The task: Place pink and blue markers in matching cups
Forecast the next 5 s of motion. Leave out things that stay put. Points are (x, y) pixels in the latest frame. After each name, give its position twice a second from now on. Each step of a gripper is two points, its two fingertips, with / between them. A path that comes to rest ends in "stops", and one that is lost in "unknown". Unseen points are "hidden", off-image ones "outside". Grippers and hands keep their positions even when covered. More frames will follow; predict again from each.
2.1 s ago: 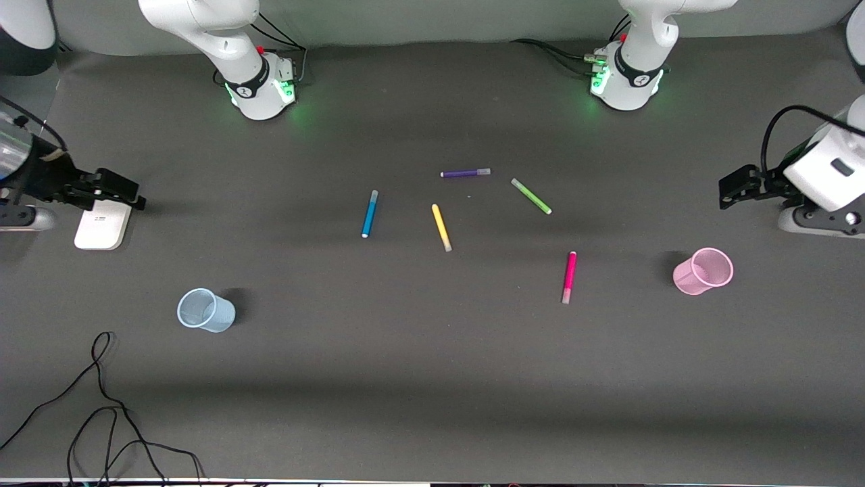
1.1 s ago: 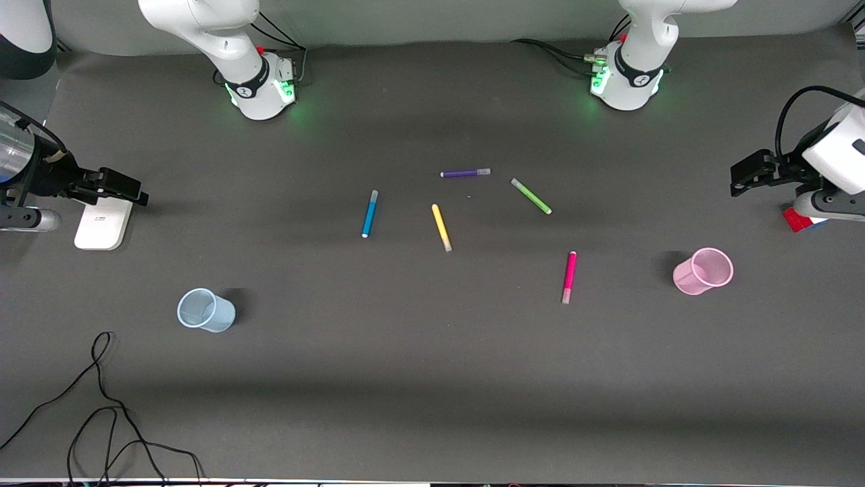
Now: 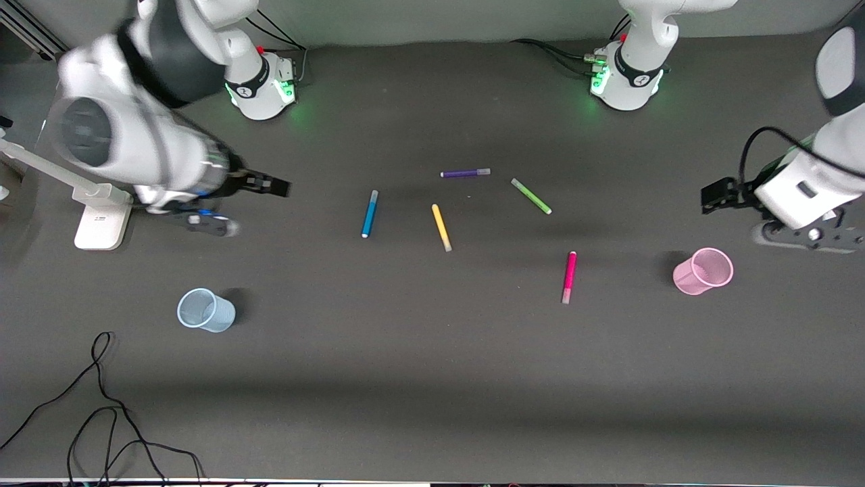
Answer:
blue marker: (369, 214) (369, 214) (369, 214) (369, 214) (369, 214) (364, 218) (303, 232) (188, 254) (198, 270) (200, 275) (212, 275)
pink marker: (569, 276) (569, 276) (569, 276) (569, 276) (569, 276) (569, 276) hidden hidden (607, 276) (698, 262) (755, 247)
robot's left gripper: (704, 210)/(759, 215) (637, 231)/(686, 243) (589, 247)/(633, 259) (563, 262)/(601, 274) (559, 262)/(594, 274) (554, 264)/(587, 275) (560, 269)/(577, 273) (566, 272)/(572, 273) (599, 275)/(607, 276) (701, 256)/(710, 256) (752, 239)/(761, 240)
robot's right gripper: (247, 180)/(288, 190) (306, 175)/(344, 184) (341, 187)/(374, 195) (359, 193)/(387, 199) (367, 191)/(383, 194) (369, 195)/(374, 196) (317, 200)/(324, 202) (211, 213)/(217, 216) (210, 236)/(215, 239) (210, 243)/(215, 246) (209, 248)/(216, 253)

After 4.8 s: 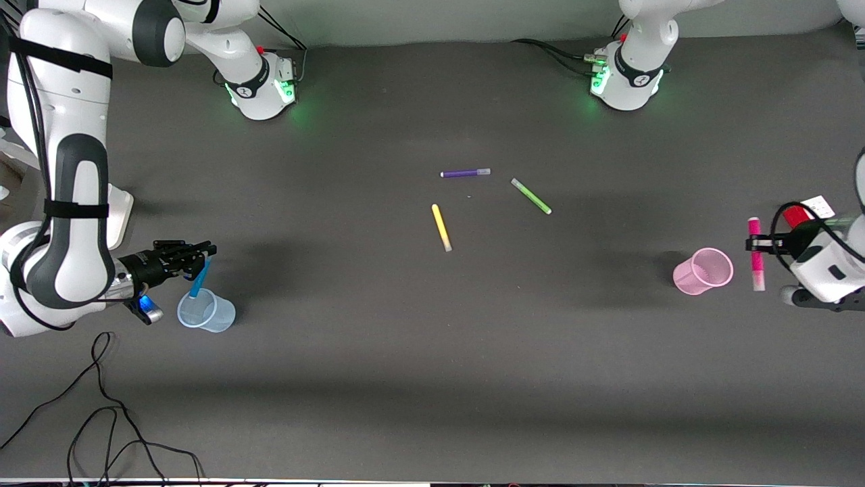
blue marker: (200, 277) (228, 272) (245, 264) (245, 264) (245, 264) (246, 264) (249, 265) (250, 263) (245, 273) stops
pink marker: (755, 253) (752, 239) (738, 240) (721, 244) (712, 255) (703, 266) stops
robot's left gripper: (749, 245)/(758, 246) (748, 229)/(758, 230) (734, 231)/(743, 232) (719, 235)/(727, 236) (713, 237)/(721, 239) (702, 246)/(738, 252) (744, 259)/(796, 267) (763, 232)/(821, 240) (753, 207)/(813, 213) (725, 195)/(784, 198) (726, 195)/(784, 198)
robot's right gripper: (211, 245)/(215, 248) (201, 248)/(219, 261) (192, 249)/(217, 268) (230, 246)/(257, 263) (245, 241)/(267, 254) (244, 246)/(263, 258) (255, 249)/(262, 253) (257, 247)/(261, 250) (233, 251)/(238, 254) (198, 243)/(198, 243) (225, 254)/(227, 256)

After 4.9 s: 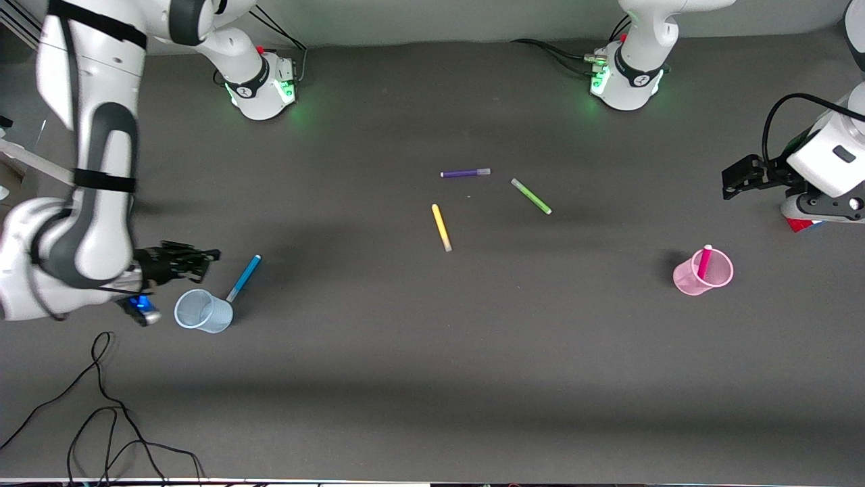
blue marker: (243, 277) (243, 277) (243, 277) (243, 277) (243, 274) (229, 269) (184, 262) (176, 271) (194, 277) (200, 285) (201, 293)
robot's right gripper: (219, 253)/(220, 254) (248, 250)/(257, 257) (241, 253)/(251, 262) (249, 257)/(258, 264) (254, 259)/(258, 263) (254, 245)/(259, 250) (187, 237)/(191, 242) (194, 251)/(198, 256) (204, 256)/(208, 260) (212, 263)/(216, 267) (209, 268)/(214, 275)

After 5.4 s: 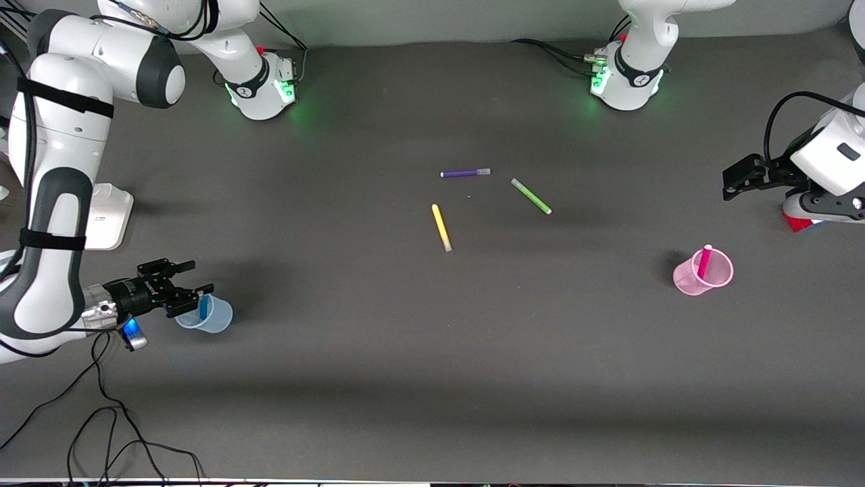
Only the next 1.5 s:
robot's right gripper: (197, 265)/(213, 285) (137, 252)/(159, 273) (94, 246)/(128, 258) (93, 223)/(134, 226)

